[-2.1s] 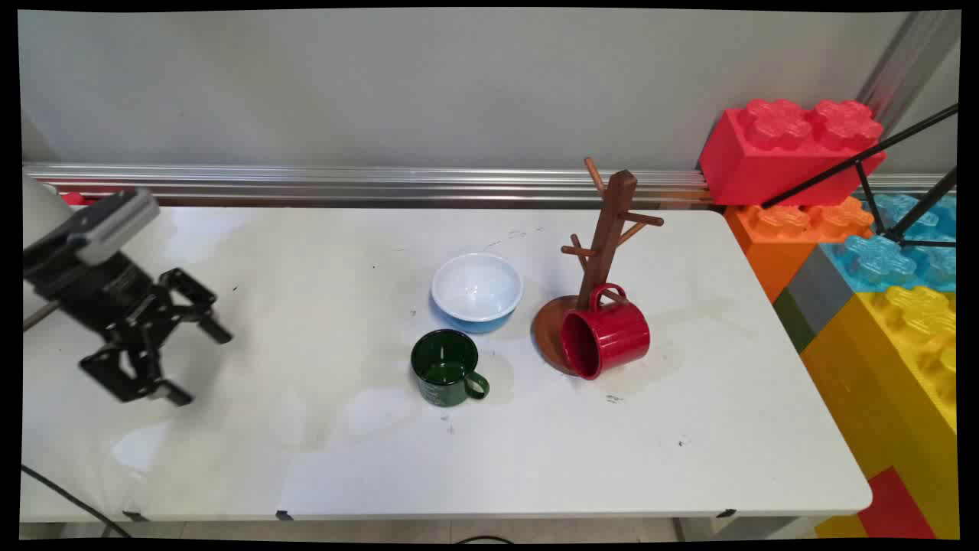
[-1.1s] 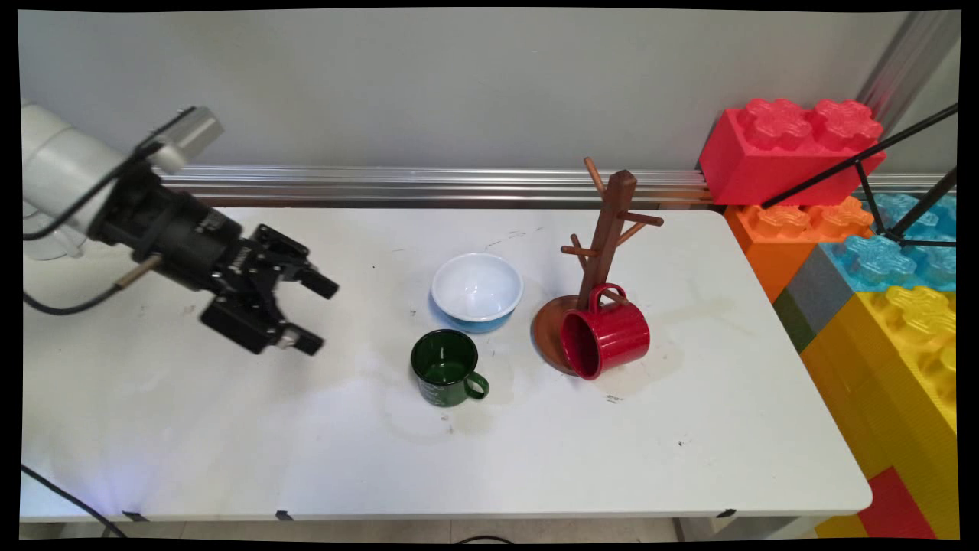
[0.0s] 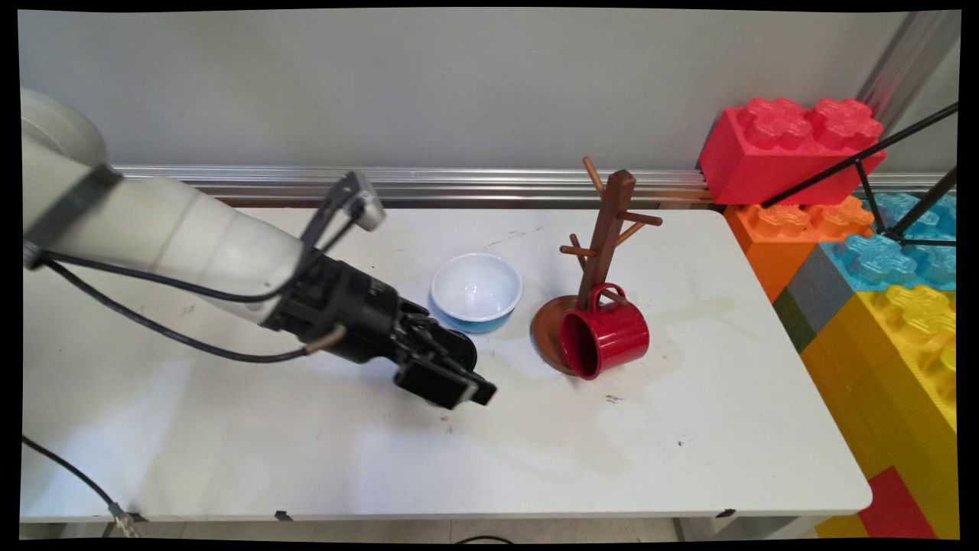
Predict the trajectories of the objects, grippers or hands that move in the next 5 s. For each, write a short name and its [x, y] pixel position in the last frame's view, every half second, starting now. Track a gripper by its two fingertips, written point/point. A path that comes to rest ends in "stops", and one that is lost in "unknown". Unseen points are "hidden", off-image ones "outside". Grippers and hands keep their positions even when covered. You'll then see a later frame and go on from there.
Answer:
robot gripper: [491, 393]/[470, 344] [536, 400]/[502, 354] [574, 398]/[533, 354] [601, 391]/[558, 349] [621, 385]/[576, 344] [630, 380]/[586, 340] [640, 376]/[595, 337] [649, 373]/[603, 335] [648, 367]/[611, 338] [631, 357]/[624, 350] [626, 356]/[620, 350]

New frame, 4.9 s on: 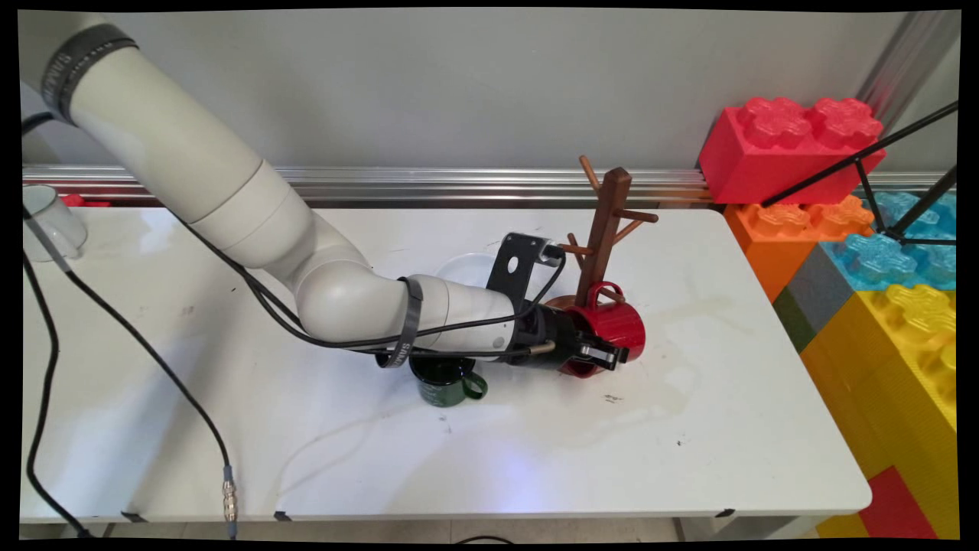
red mug: [601, 335] [612, 341] [634, 348] [652, 356] [637, 353] [606, 339] [563, 321] [515, 304] [461, 284] [404, 263] [350, 260]
robot gripper: [626, 355]/[620, 349] [637, 359]/[631, 352] [661, 366]/[655, 360] [680, 377]/[674, 369] [667, 378]/[661, 370] [634, 368]/[629, 360] [586, 352]/[582, 344] [533, 335]/[530, 326] [470, 316]/[469, 307] [401, 296]/[403, 287] [337, 292]/[341, 285]

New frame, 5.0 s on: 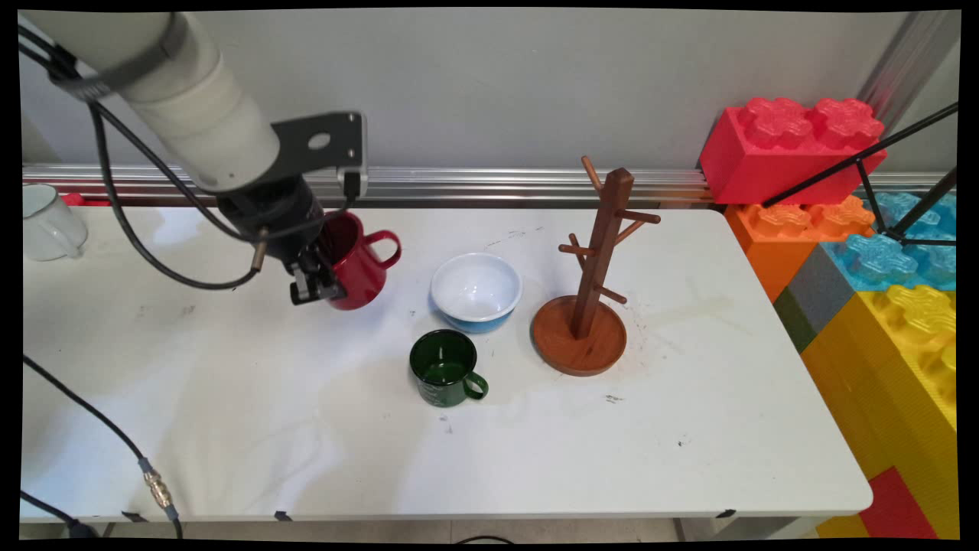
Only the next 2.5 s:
red mug: [350, 260] [346, 277] [348, 293] [351, 307] [354, 315] [356, 318]
robot gripper: [337, 292]/[341, 285] [333, 309]/[337, 300] [335, 324]/[339, 315] [339, 336]/[342, 327] [342, 343]/[345, 334] [341, 357]/[348, 323]

